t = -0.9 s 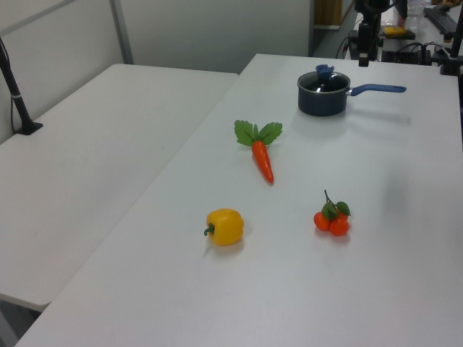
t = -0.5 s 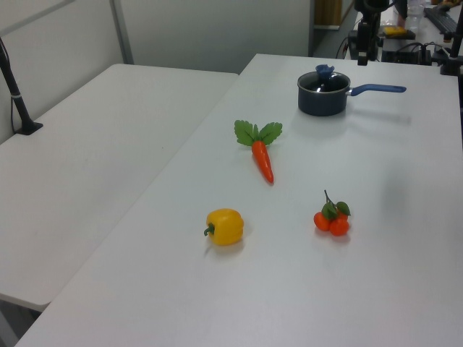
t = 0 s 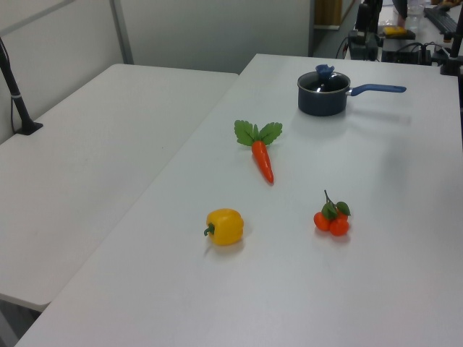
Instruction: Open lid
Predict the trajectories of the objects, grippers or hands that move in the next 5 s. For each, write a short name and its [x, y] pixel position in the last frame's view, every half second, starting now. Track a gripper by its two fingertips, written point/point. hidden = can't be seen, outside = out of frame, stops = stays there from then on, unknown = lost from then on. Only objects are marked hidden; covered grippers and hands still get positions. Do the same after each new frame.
glass pot lid with blue knob: [324, 80] [324, 80] [324, 80] [324, 80] [324, 80] [324, 80] [323, 78] [318, 76] [315, 113] [312, 144] [308, 158]
gripper: [369, 32]/[359, 45] [355, 34]/[342, 44] [346, 46]/[332, 55] [335, 58]/[322, 68] [331, 65]/[318, 76] [329, 70]/[318, 77] [328, 69]/[319, 76] [324, 62]/[314, 68] [317, 100]/[309, 108] [315, 134]/[309, 144] [309, 146]/[303, 157]

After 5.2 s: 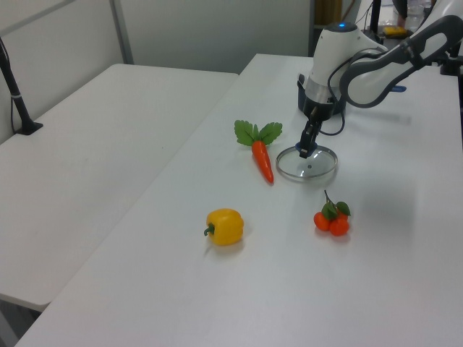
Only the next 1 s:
gripper: [309, 147]/[303, 158] [309, 142]/[300, 159] [315, 112]/[304, 127]

